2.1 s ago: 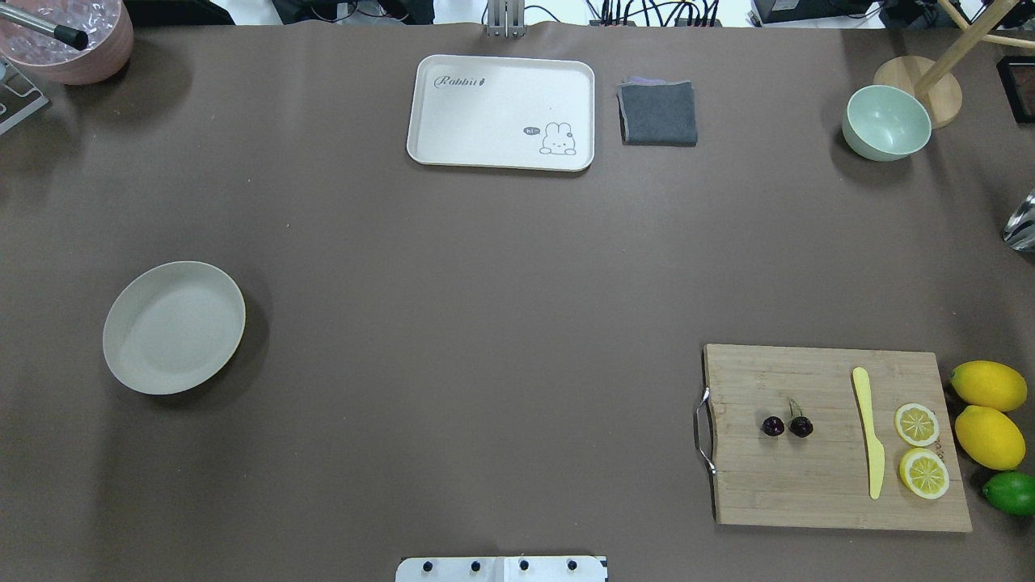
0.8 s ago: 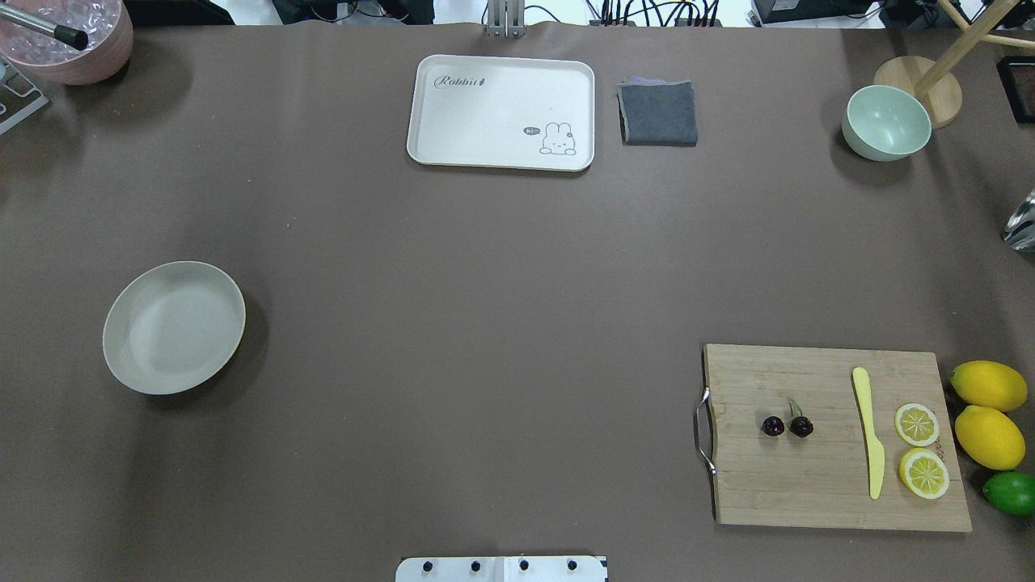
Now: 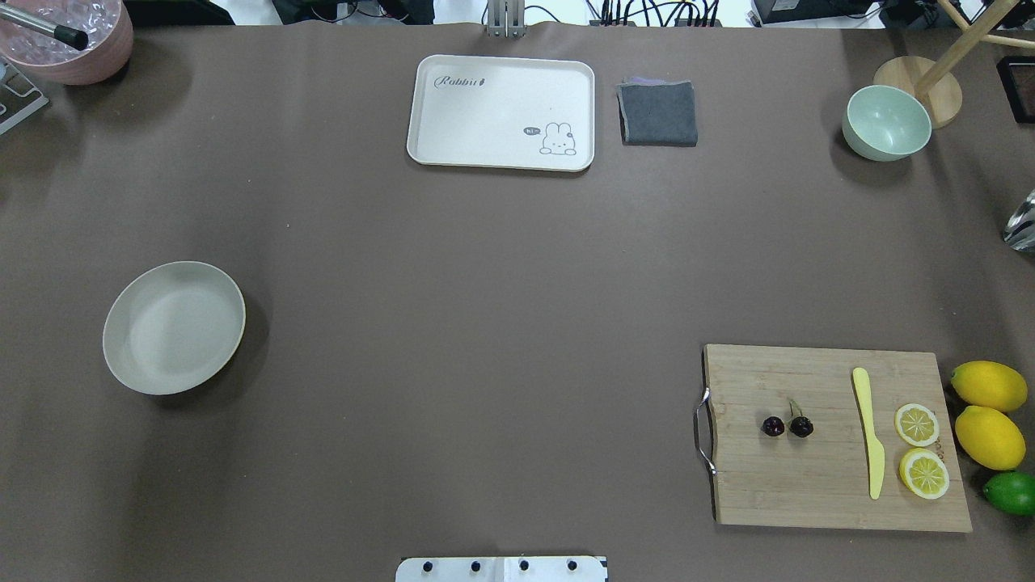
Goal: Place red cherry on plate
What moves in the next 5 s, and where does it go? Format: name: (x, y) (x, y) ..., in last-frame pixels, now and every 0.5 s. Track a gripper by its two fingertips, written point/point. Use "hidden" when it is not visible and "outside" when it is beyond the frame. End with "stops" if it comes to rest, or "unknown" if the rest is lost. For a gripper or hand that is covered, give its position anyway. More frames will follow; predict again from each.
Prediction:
round cream plate: (173, 327) (173, 327) (173, 327) (173, 327) (173, 327) (172, 326) (180, 318) (221, 299) (304, 269) (387, 240) (457, 238)
robot's left gripper: outside outside outside/(11, 206) (64, 265)/(112, 272) (93, 292)/(135, 297) (103, 302)/(134, 305) (119, 306)/(121, 306) (140, 292)/(142, 292) (206, 211)/(208, 210) (331, 198)/(334, 198) (413, 263)/(416, 262)

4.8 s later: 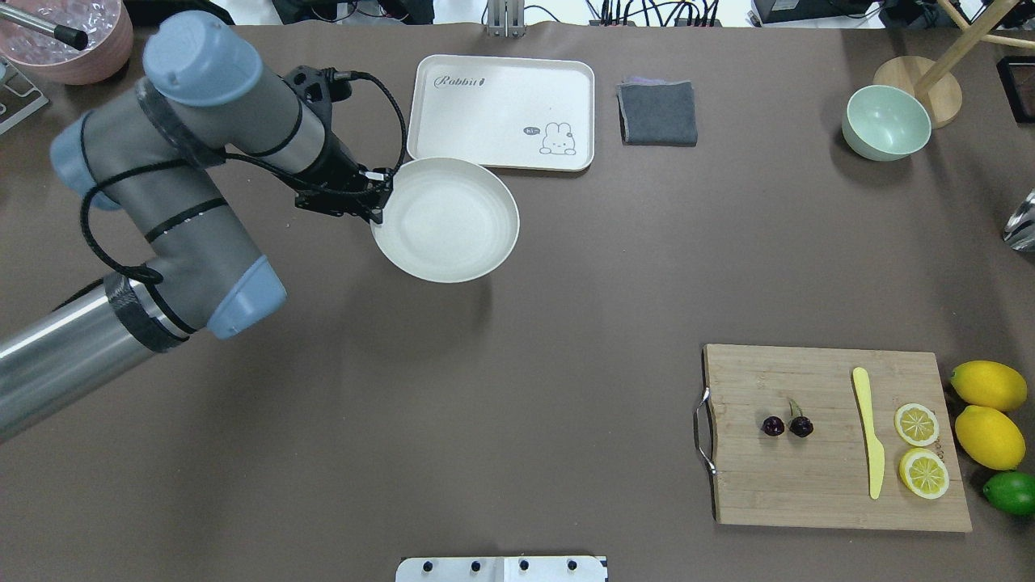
round cream plate: (445, 220) (486, 279) (497, 302) stops
robot's left gripper: (394, 240)/(396, 239) (435, 302)/(438, 301) (429, 304)/(432, 304) (392, 303)/(429, 299) (269, 256)/(324, 249) (61, 226)/(115, 227) outside outside outside outside outside

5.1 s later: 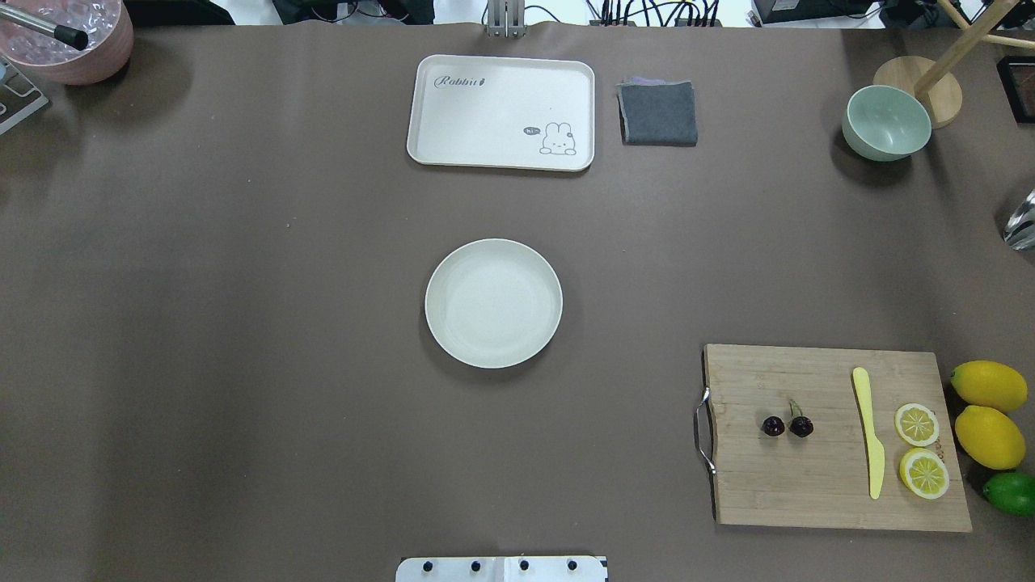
robot's right gripper: outside (1004, 261)/outside (904, 317)/(949, 305) (826, 362)/(871, 348) (782, 384)/(829, 377) (779, 402)/(829, 397) (791, 415)/(843, 410) (780, 426)/(832, 420) (780, 427)/(829, 421) (788, 425)/(812, 422) (793, 418)/(805, 417)

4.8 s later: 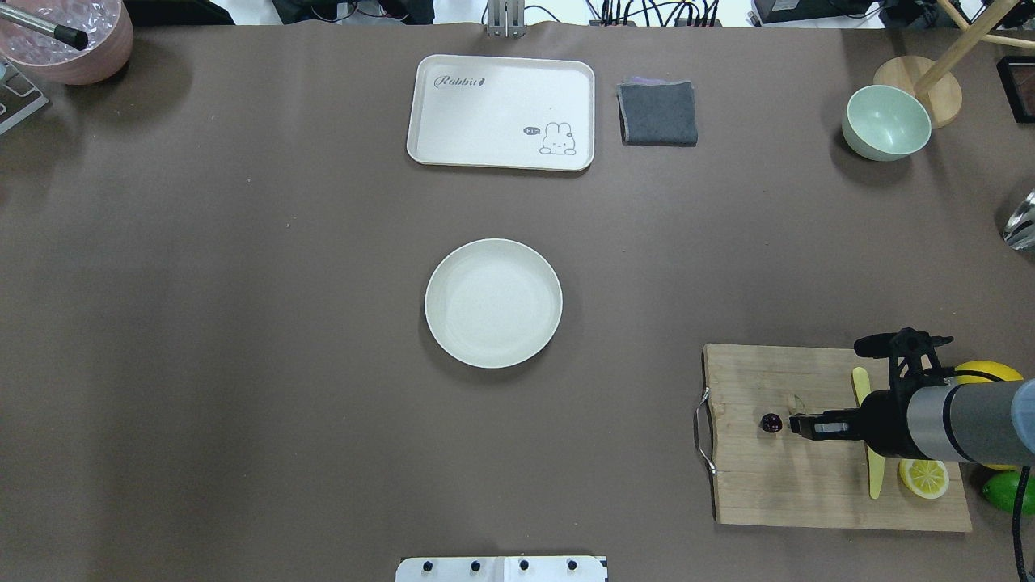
pair of dark red cherries: (786, 422) (795, 387) (727, 363) (650, 341) (574, 321) (545, 309) (528, 301) (511, 302) stops
robot's right gripper: (793, 422)/(806, 421) (803, 393)/(815, 393) (756, 331)/(771, 333) (655, 311)/(671, 314) (571, 323)/(587, 326) (549, 308)/(564, 311) (533, 298)/(548, 301) (505, 290)/(520, 293) (496, 289)/(531, 296) (570, 275)/(632, 283) (734, 252)/(800, 251)

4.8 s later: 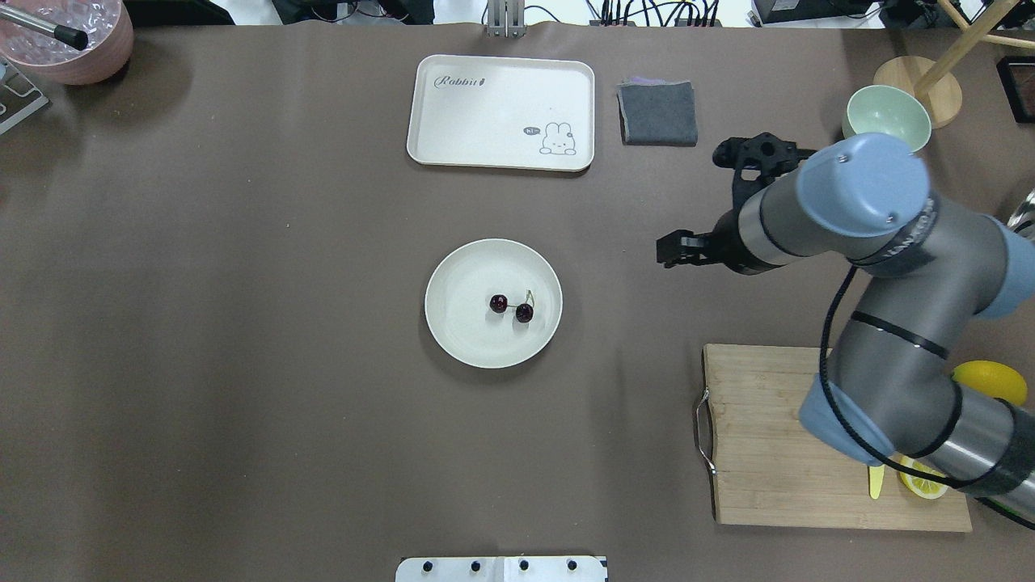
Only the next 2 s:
robot's right gripper: (682, 259)/(746, 260) (879, 243)/(947, 241) outside outside outside

